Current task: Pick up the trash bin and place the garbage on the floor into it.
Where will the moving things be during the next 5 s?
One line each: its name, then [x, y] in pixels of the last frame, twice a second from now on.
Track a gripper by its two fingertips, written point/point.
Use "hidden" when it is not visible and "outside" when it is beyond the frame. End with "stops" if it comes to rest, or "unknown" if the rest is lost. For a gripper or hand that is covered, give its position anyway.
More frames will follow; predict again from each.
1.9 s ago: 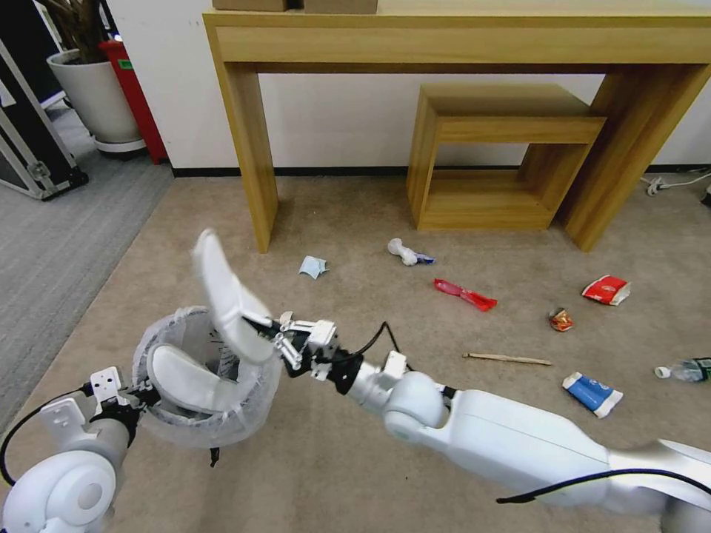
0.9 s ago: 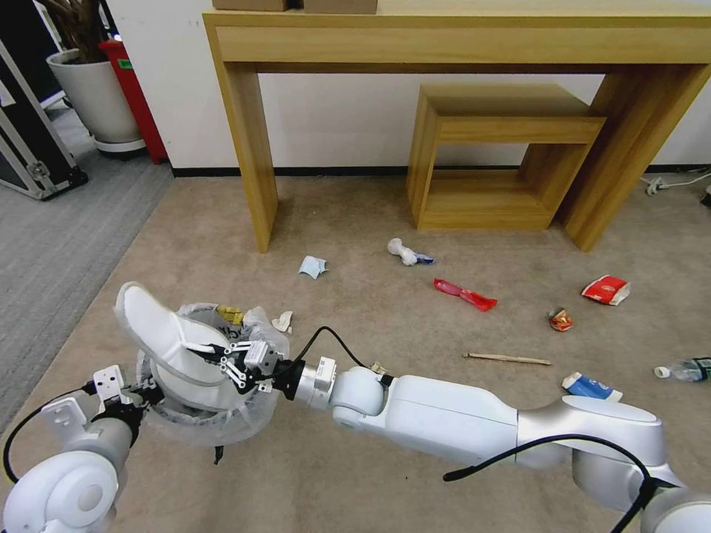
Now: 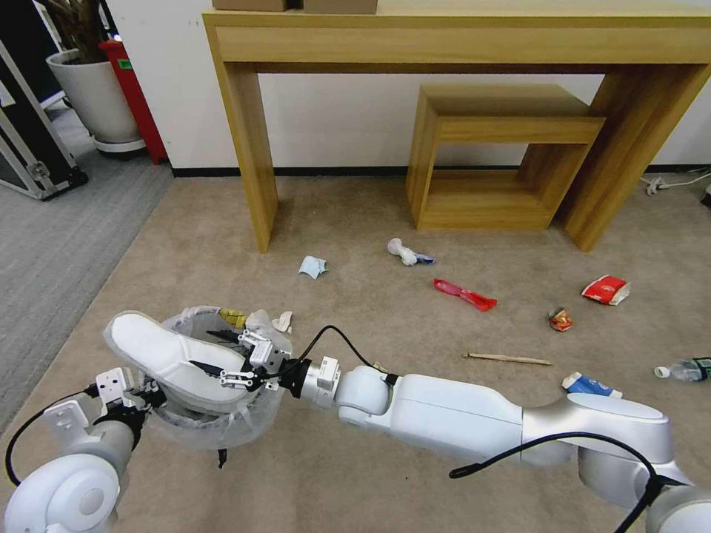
trash bin with plastic liner: [213, 378] [213, 379] [213, 378] [212, 376] [209, 375] [192, 373] [188, 374] [185, 376] [185, 380] [185, 384] [186, 386]
white slipper: [178, 358] [178, 359] [177, 358] [176, 356] [172, 356] [156, 355] [151, 356] [149, 358] [149, 362] [149, 366] [149, 369]
white slipper: [200, 383] [199, 384] [197, 383] [197, 380] [193, 380] [177, 376] [172, 377] [170, 379] [169, 383] [169, 387] [169, 390]
yellow wrapper: [373, 380] [373, 380] [373, 380] [373, 380] [373, 380] [373, 384] [374, 392] stops
robot's left gripper: [161, 376]/[162, 376] [162, 376]/[163, 376] [158, 376]/[158, 376] [159, 374]/[159, 373] [154, 373]/[154, 373] [137, 373]/[138, 373] [136, 373]/[137, 373] [129, 376]/[129, 376] [129, 380]/[130, 380] [132, 386]/[133, 386] [127, 390]/[127, 390]
robot's right gripper: [212, 331]/[194, 364] [228, 318]/[199, 369] [290, 263]/[254, 299] [437, 231]/[397, 241] [500, 238]/[455, 245] [506, 245]/[460, 253] [501, 246]/[456, 256] [493, 254]/[450, 260] [447, 343]/[409, 336] [419, 389]/[381, 382] [382, 397]/[347, 393]

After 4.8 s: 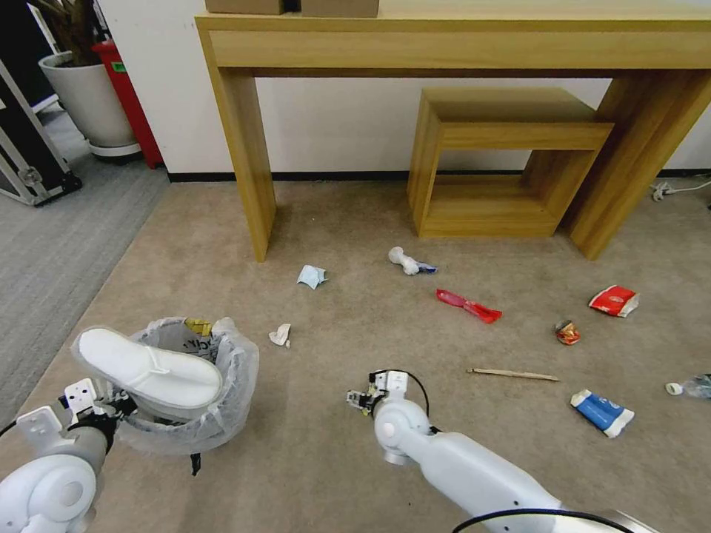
trash bin with plastic liner: [185, 386] [186, 386] [187, 387] [190, 387] [192, 388] [197, 384] [200, 380] [203, 377] [205, 377] [207, 378] [210, 381]
white slipper: [149, 369] [150, 369] [151, 370] [154, 370] [155, 370] [159, 366] [161, 363] [162, 360] [164, 361] [166, 362] [171, 365]
white slipper: [169, 390] [170, 390] [171, 391] [174, 391] [175, 391] [179, 387] [182, 384] [183, 382] [185, 382] [187, 384] [190, 386]
yellow wrapper: [374, 396] [374, 396] [374, 396] [374, 396] [382, 387] [357, 305] [275, 308] [232, 346] [220, 365] [218, 373] [222, 380]
robot's left gripper: [129, 389]/[129, 389] [128, 389]/[128, 389] [131, 390]/[131, 390] [133, 389]/[133, 389] [136, 388]/[137, 388] [140, 385]/[140, 385] [142, 380]/[142, 380] [144, 378]/[144, 378] [150, 377]/[150, 377] [152, 378]/[152, 378] [156, 382]/[156, 381]
robot's right gripper: [386, 397]/[350, 391] [385, 393]/[353, 389] [384, 395]/[357, 392] [379, 394]/[367, 393] [380, 396]/[380, 396] [356, 288]/[356, 289] [265, 306]/[265, 307] [234, 349]/[234, 349] [213, 372]/[213, 372] [218, 373]/[218, 373] [223, 370]/[221, 371]

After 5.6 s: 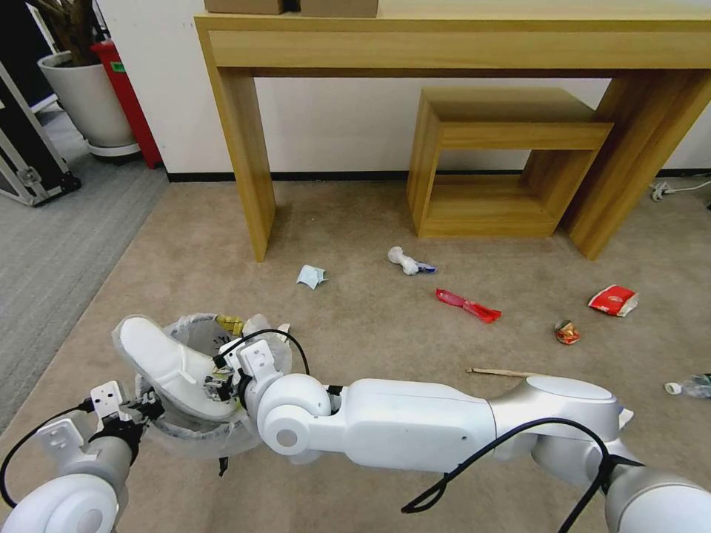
trash bin with plastic liner: [213, 385] [213, 390] [214, 393] [210, 390] [201, 384] stops
white slipper: [193, 390] [195, 395] [196, 397] [190, 393] [181, 386] stops
yellow wrapper: [228, 389] [233, 388] [237, 385] [234, 382] [224, 375] stops
crumpled white paper: [280, 335] hidden hidden [280, 335] [280, 335] [280, 335] [280, 335] [301, 336] [323, 336] [331, 336] [348, 336]
robot's left gripper: [159, 386]/[159, 386] [160, 389]/[160, 389] [165, 392]/[165, 392] [157, 388]/[157, 388] [145, 383]/[146, 382] stops
robot's right gripper: [241, 360]/[206, 378] [244, 340]/[193, 364] [307, 280]/[260, 289] [415, 237]/[372, 236] [492, 247]/[446, 243] [528, 255]/[481, 249] [534, 263]/[487, 256] [530, 268]/[484, 261] [528, 269]/[481, 263] stops

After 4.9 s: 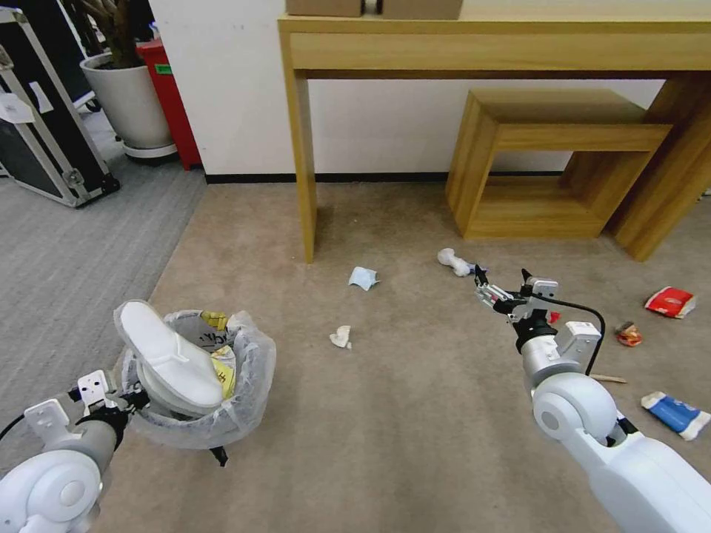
crumpled white paper: [341, 336] [357, 336] [358, 351] [358, 375] [359, 398] stops
robot's left gripper: [146, 381]/[146, 381] [145, 381]/[145, 381] [144, 381]/[144, 381] [145, 380]/[145, 380] [145, 382]/[145, 382] [145, 384]/[145, 384] [139, 390]/[139, 390] [135, 394]/[136, 394] [135, 392]/[135, 392] [139, 393]/[139, 392] [142, 393]/[142, 392]
robot's right gripper: [525, 271]/[478, 266] [525, 271]/[478, 267] [529, 272]/[481, 268] [535, 274]/[486, 270] [526, 276]/[477, 272] [459, 342]/[420, 331] [416, 393]/[378, 385] [379, 394]/[343, 388] [380, 395]/[346, 391] [380, 397]/[351, 395] [372, 398]/[351, 397]

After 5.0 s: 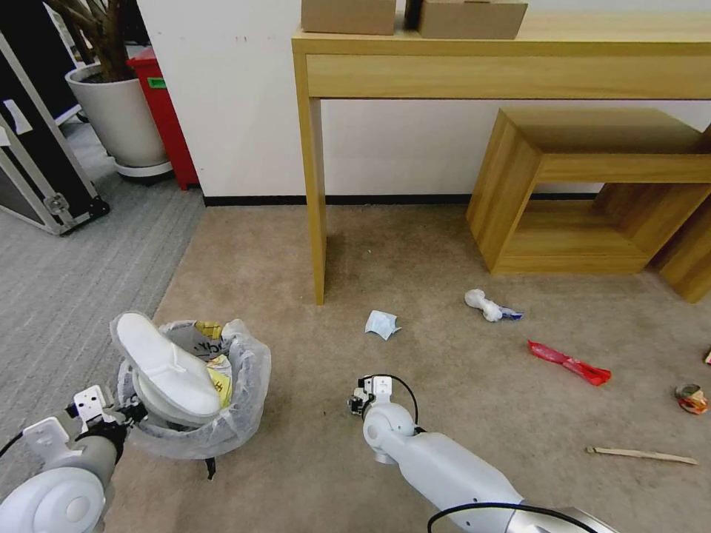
trash bin with plastic liner: [194, 390] [198, 389] [200, 387] [202, 385] [205, 383] [208, 378] [210, 375] [213, 377] [219, 380] [224, 382] [224, 384]
white slipper: [167, 366] [169, 364] [172, 363] [174, 361] [178, 359] [181, 354] [180, 352] [183, 353] [189, 354] [196, 356] [196, 359]
white slipper: [174, 392] [178, 391] [181, 389] [183, 388] [187, 385] [190, 380] [190, 379] [193, 380] [197, 383] stops
yellow wrapper: [220, 381] [222, 380] [224, 379] [226, 377] [230, 375] [234, 371] hidden hidden hidden hidden hidden
crumpled white paper: [359, 403] [359, 403] [363, 371] [367, 338] [346, 302] [261, 323] [219, 363] [212, 374] [219, 378] hidden hidden
robot's left gripper: [142, 393]/[142, 392] [145, 391]/[146, 391] [148, 390]/[148, 390] [147, 389]/[147, 389] [153, 386]/[153, 386] [156, 380]/[157, 380] [157, 378]/[157, 378] [161, 377]/[161, 377] [164, 381]/[165, 381] [169, 381]/[170, 381] [169, 385]/[169, 385]
robot's right gripper: [372, 398]/[351, 397] [370, 398]/[355, 398] [364, 397]/[363, 397] [362, 382]/[362, 382] [358, 297]/[358, 297] [249, 338]/[249, 338] [198, 367]/[198, 367] [212, 373]/[211, 373] [225, 373]/[224, 373] [224, 367]/[224, 367] [225, 351]/[211, 358]

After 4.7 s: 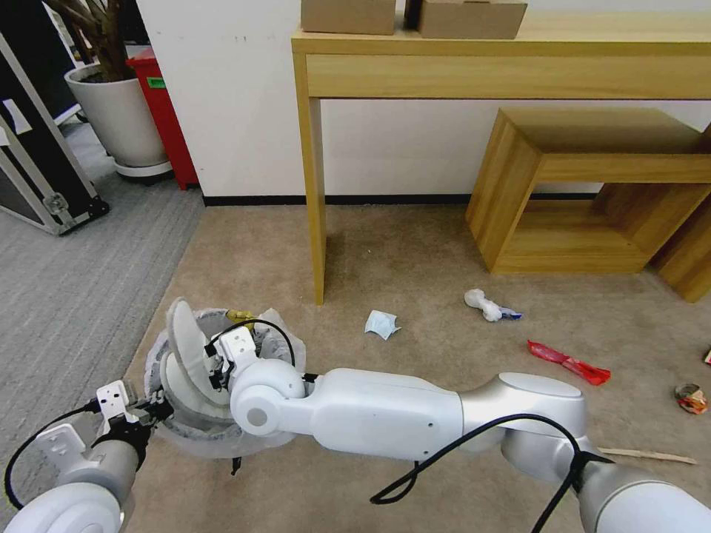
trash bin with plastic liner: [226, 383] [222, 385] [217, 388] [213, 390] [214, 388] [217, 383] [220, 377] [224, 375] [231, 368] [230, 364] [228, 362]
white slipper: [200, 356] [193, 361] [195, 363] [194, 364] [195, 362] [199, 357] [202, 350] [204, 349] [211, 342] [209, 339] [207, 337]
white slipper: [202, 385] [200, 389] [197, 392] [194, 393] [194, 391] [196, 386] [198, 380] [202, 379] [209, 371] [207, 368] [205, 366]
yellow wrapper: hidden hidden [235, 394] [234, 394] [234, 392] [237, 388] [240, 382] [243, 381] [250, 373] stops
crumpled white paper: hidden hidden [238, 376] [236, 376] [236, 373] [240, 369] [244, 363] [247, 363] [253, 355] [252, 352] [250, 349]
robot's left gripper: [169, 383]/[170, 383] [167, 386]/[168, 386] [163, 390]/[163, 389] [161, 391]/[161, 391] [161, 388]/[162, 388] [162, 382]/[162, 382] [166, 374]/[167, 374] [172, 373]/[172, 373] [177, 365]/[178, 365] [176, 363]/[176, 363] [174, 361]/[174, 361]
robot's right gripper: [223, 361]/[223, 361] [231, 347]/[207, 358] [250, 327]/[198, 350] [235, 295]/[178, 312] [316, 240]/[267, 243] [417, 220]/[373, 215] [522, 262]/[476, 259] [546, 282]/[496, 280] [564, 285]/[511, 285] [576, 284]/[520, 284] [585, 283]/[527, 282]

